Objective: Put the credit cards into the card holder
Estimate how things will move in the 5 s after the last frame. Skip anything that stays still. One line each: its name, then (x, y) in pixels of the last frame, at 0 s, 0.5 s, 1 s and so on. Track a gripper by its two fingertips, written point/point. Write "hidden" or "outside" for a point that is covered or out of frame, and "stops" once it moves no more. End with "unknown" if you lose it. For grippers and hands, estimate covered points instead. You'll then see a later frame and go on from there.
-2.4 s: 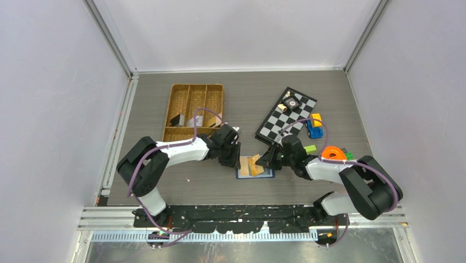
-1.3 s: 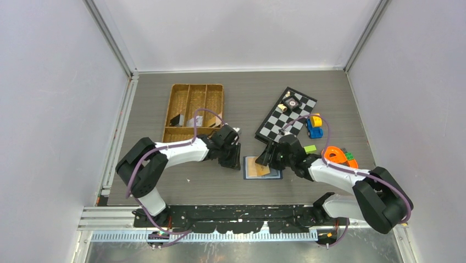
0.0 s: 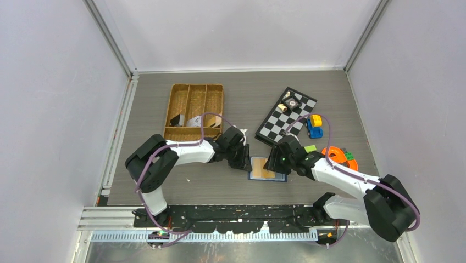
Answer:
orange credit card: (268, 168) (268, 168) (268, 168) (264, 168) (260, 168) (258, 168) (256, 168) stops
robot's left gripper: (248, 169)/(251, 169) (248, 169)/(251, 169) (248, 169)/(251, 169) (248, 169)/(251, 169) (248, 169)/(251, 169) (246, 169)/(248, 169) (244, 169)/(247, 169) (244, 168)/(247, 169) (243, 168)/(247, 169) (242, 168)/(247, 168) (231, 148)/(239, 149)
robot's right gripper: (264, 167)/(272, 169) (268, 167)/(277, 168) (268, 167)/(277, 169) (264, 166)/(271, 168) (259, 168)/(266, 169) (255, 168)/(262, 169) (256, 161)/(267, 163) (266, 168)/(280, 169) (269, 170)/(283, 171) (273, 169)/(280, 170) (276, 169)/(280, 170)

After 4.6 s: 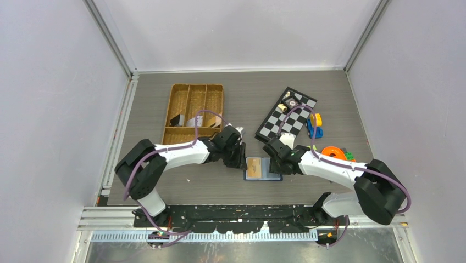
silver credit card with black stripe: (195, 121) hidden (195, 121) (195, 121) (195, 121) (195, 121) (195, 121) (193, 119) (188, 111) (234, 144) (251, 167)
robot's left gripper: (242, 167)/(247, 168) (227, 144)/(235, 145) (194, 120)/(207, 120) (194, 122)/(207, 122) (195, 121)/(208, 122) (197, 120)/(206, 120) (199, 119)/(202, 119) (195, 116)/(196, 116) (185, 109)/(186, 109) (231, 132)/(231, 132) (247, 159)/(247, 159)
robot's right gripper: (273, 169)/(280, 170) (277, 170)/(280, 170) (274, 168)/(283, 169) (274, 168)/(283, 170) (273, 168)/(282, 170) (272, 168)/(281, 170) (272, 169)/(282, 170) (272, 169)/(282, 170) (272, 158)/(285, 160) (260, 157)/(274, 155) (250, 165)/(257, 162)

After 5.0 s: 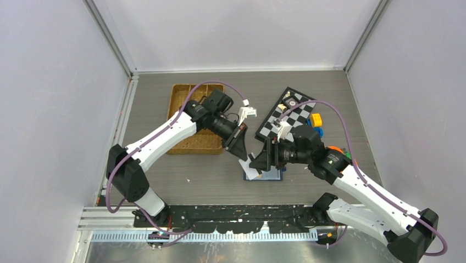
silver credit card with black stripe: (250, 167) (254, 165) (255, 155) (257, 151) (256, 151) (257, 162) (257, 167) stops
robot's left gripper: (247, 158)/(247, 159) (242, 153)/(247, 160) (246, 146)/(250, 148) (253, 148)/(254, 149) (253, 150)/(253, 150) (254, 162)/(254, 162) (254, 166)/(255, 166) stops
robot's right gripper: (250, 165)/(258, 162) (253, 162)/(253, 162) (256, 152)/(256, 152) (257, 148)/(257, 148) (262, 148)/(273, 148) (275, 163)/(293, 166) (271, 170)/(287, 172) (273, 170)/(282, 171) (275, 170)/(281, 171) stops

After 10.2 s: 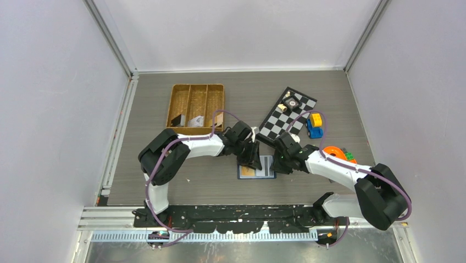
robot's left gripper: (257, 168)/(262, 169) (258, 168)/(263, 168) (264, 167)/(269, 168) (260, 166)/(266, 167) (259, 167)/(265, 168) (261, 169)/(266, 170) (262, 170)/(268, 171) (261, 168)/(271, 171) (251, 161)/(262, 163) (240, 165)/(251, 167) (247, 167)/(252, 168)
robot's right gripper: (271, 169)/(276, 171) (272, 170)/(279, 172) (273, 172)/(280, 174) (272, 171)/(279, 174) (272, 171)/(280, 174) (273, 172)/(280, 174) (273, 172)/(280, 174) (276, 171)/(287, 174) (280, 170)/(292, 173) (284, 168)/(287, 169) (281, 161)/(282, 161)

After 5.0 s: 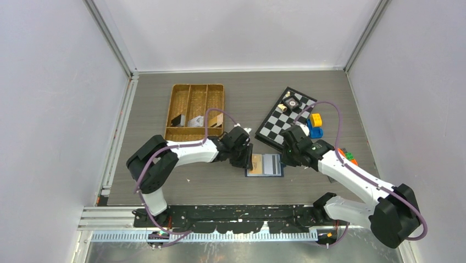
robot's left gripper: (247, 167)/(252, 168) (250, 167)/(254, 168) (250, 167)/(254, 168) (250, 167)/(254, 168) (252, 167)/(256, 168) (241, 167)/(249, 168) (243, 157)/(252, 158) (249, 153)/(258, 155) (251, 156)/(261, 158) (253, 159)/(262, 161) (253, 162)/(259, 163)
robot's right gripper: (281, 161)/(282, 161) (281, 160)/(289, 162) (286, 162)/(289, 162) (280, 155)/(280, 155) (261, 157)/(261, 158) (252, 157)/(260, 161) (255, 144)/(268, 148) (285, 153)/(298, 158) (268, 162)/(281, 166) (268, 164)/(280, 167) (272, 166)/(281, 171)

